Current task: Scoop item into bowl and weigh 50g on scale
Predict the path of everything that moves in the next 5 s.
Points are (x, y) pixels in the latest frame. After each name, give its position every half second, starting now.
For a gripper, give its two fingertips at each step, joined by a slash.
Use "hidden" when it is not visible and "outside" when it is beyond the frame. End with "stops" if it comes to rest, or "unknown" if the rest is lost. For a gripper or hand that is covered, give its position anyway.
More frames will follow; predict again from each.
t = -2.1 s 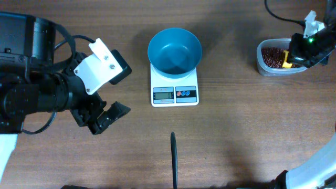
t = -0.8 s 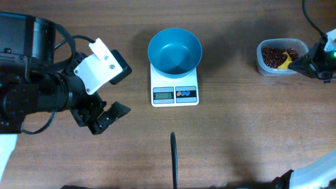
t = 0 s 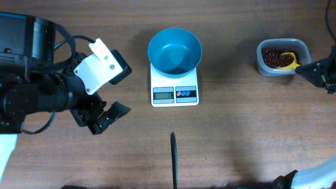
yellow measuring scoop: (295, 65) (294, 60) (298, 54) (305, 48) (269, 42) (223, 37) (200, 37) (197, 38) (196, 41) (194, 43) (193, 45)
right gripper: (297, 68)/(296, 71) (297, 63)/(296, 66) (302, 59)/(300, 62) (309, 54)/(307, 57) (275, 47)/(274, 50) (232, 41)/(231, 45) (208, 40)/(207, 43) (204, 40)/(203, 44) (203, 43)/(202, 46) (201, 45)/(200, 49) (199, 46)/(198, 50)

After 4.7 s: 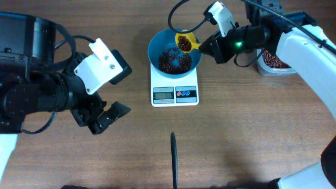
yellow measuring scoop: (194, 45) (192, 45) (191, 43) (195, 40) (197, 38) (196, 38) (194, 40) (197, 37) (195, 38) (193, 37) (190, 38)
right gripper: (200, 46)/(199, 50) (198, 46)/(197, 50) (197, 44)/(196, 47) (200, 41)/(199, 45) (200, 39)/(199, 43) (198, 39)/(197, 43) (197, 40)/(196, 44) (200, 38)/(198, 41) (196, 36)/(195, 40) (193, 38)/(192, 42) (190, 41)/(188, 45)

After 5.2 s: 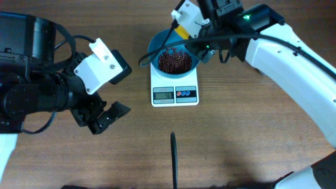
yellow measuring scoop: (189, 38) (242, 34) (289, 57) (291, 57) (301, 58) (290, 51) (243, 22) (209, 31) (190, 37) (194, 35) (195, 32)
right gripper: (188, 42)/(186, 46) (239, 33)/(239, 37) (284, 55)/(283, 59) (288, 55)/(288, 59) (301, 58)/(300, 62) (292, 53)/(291, 56) (250, 24)/(249, 28) (214, 33)/(213, 36) (194, 37)/(193, 41) (196, 35)/(195, 39) (197, 33)/(197, 37)

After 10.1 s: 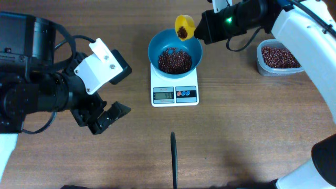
yellow measuring scoop: (194, 31) (198, 34) (198, 34) (199, 35) (199, 35) (199, 36) (196, 35) (196, 31) (224, 11) (257, 9) (283, 24)
right gripper: (195, 32)/(195, 35) (199, 34)/(198, 37) (199, 33)/(199, 37) (200, 35)/(199, 38) (200, 35)/(199, 38) (200, 36)/(200, 40) (198, 35)/(197, 38) (199, 31)/(198, 34) (231, 11)/(230, 15) (264, 9)/(264, 13) (286, 23)/(286, 27)

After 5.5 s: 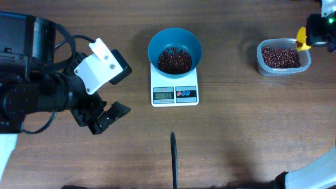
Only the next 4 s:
yellow measuring scoop: (309, 38) (312, 42) (326, 49) hidden (316, 115) (315, 114) (316, 118) (314, 124) (314, 124)
right gripper: (308, 38)/(308, 42) (307, 41)/(307, 46) (328, 49)/(328, 53) outside (308, 109)/(312, 108) (302, 105)/(319, 104) (311, 106)/(331, 103) (316, 101)/(332, 101) (310, 76)/(323, 95)

